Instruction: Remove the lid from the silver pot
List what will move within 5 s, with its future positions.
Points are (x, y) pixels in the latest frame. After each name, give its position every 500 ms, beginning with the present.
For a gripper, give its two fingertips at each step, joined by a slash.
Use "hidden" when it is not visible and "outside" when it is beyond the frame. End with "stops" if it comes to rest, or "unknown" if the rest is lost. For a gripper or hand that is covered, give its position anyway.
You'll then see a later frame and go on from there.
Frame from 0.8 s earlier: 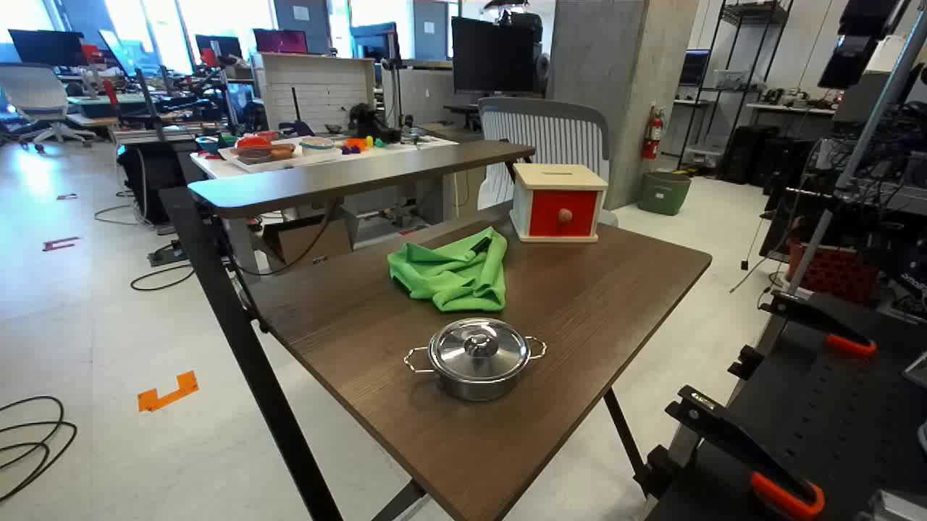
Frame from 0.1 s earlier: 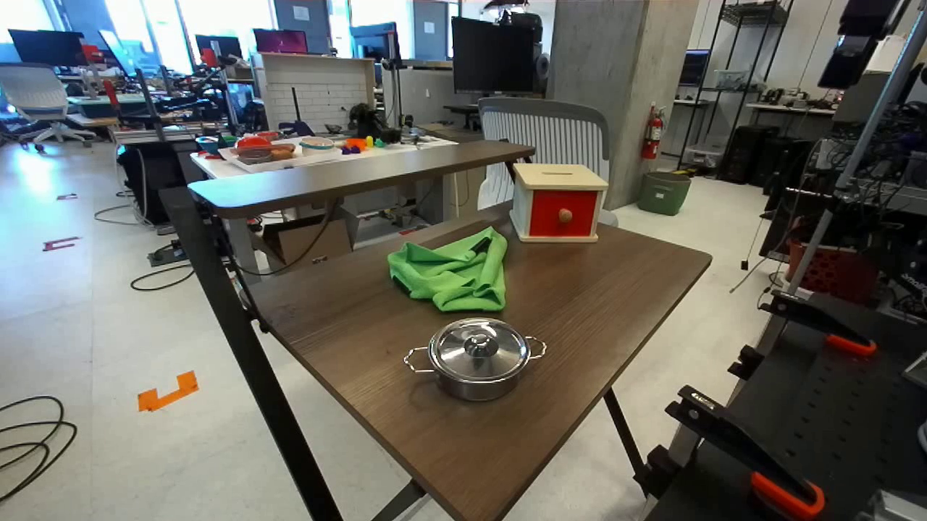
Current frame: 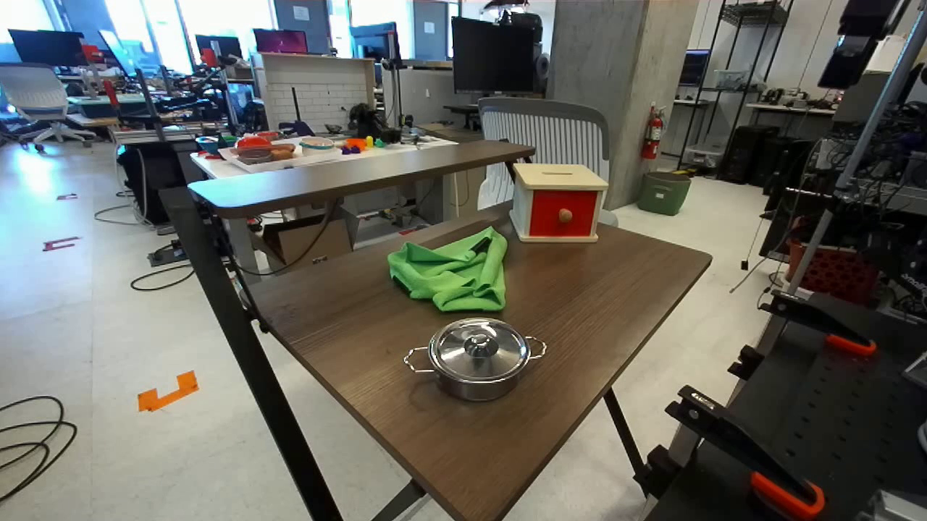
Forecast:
gripper: (845, 82)/(835, 87) (829, 82)/(820, 84) (753, 102)/(750, 106) (669, 163)/(666, 182) (612, 218)/(601, 250) (580, 241)/(559, 283) (547, 263)/(515, 309) (530, 280)/(494, 325) (520, 291)/(484, 338) (511, 298)/(473, 344) (492, 321)/(467, 352)

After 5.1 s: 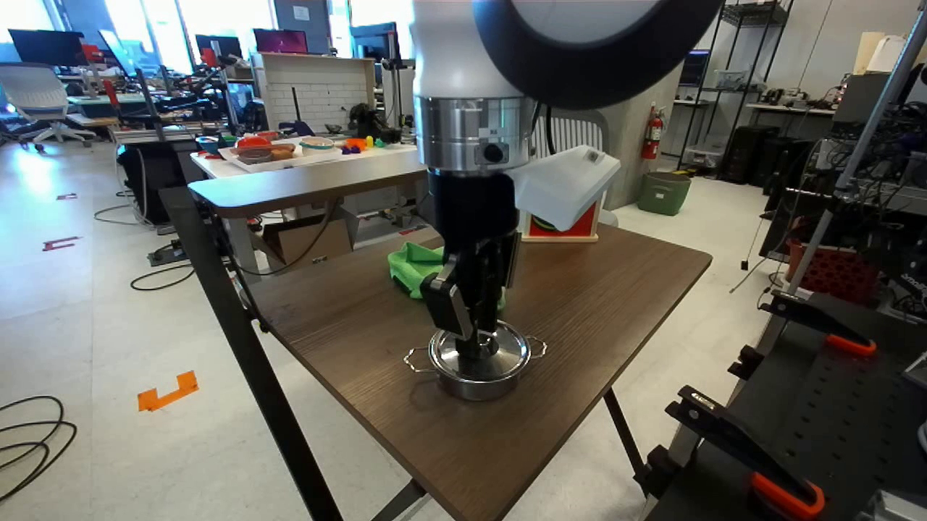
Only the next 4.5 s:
silver pot lid: (479, 349) (491, 322) (503, 295) (545, 252) (594, 254) (610, 267) (589, 292) (577, 307) stops
gripper: (486, 328)/(467, 351) (477, 336)/(469, 346) (485, 311)/(476, 321) (545, 240)/(537, 246) (618, 233)/(611, 238) (607, 263)/(600, 269) (584, 290)/(577, 296) (577, 294)/(562, 308) (583, 267)/(552, 294) unknown

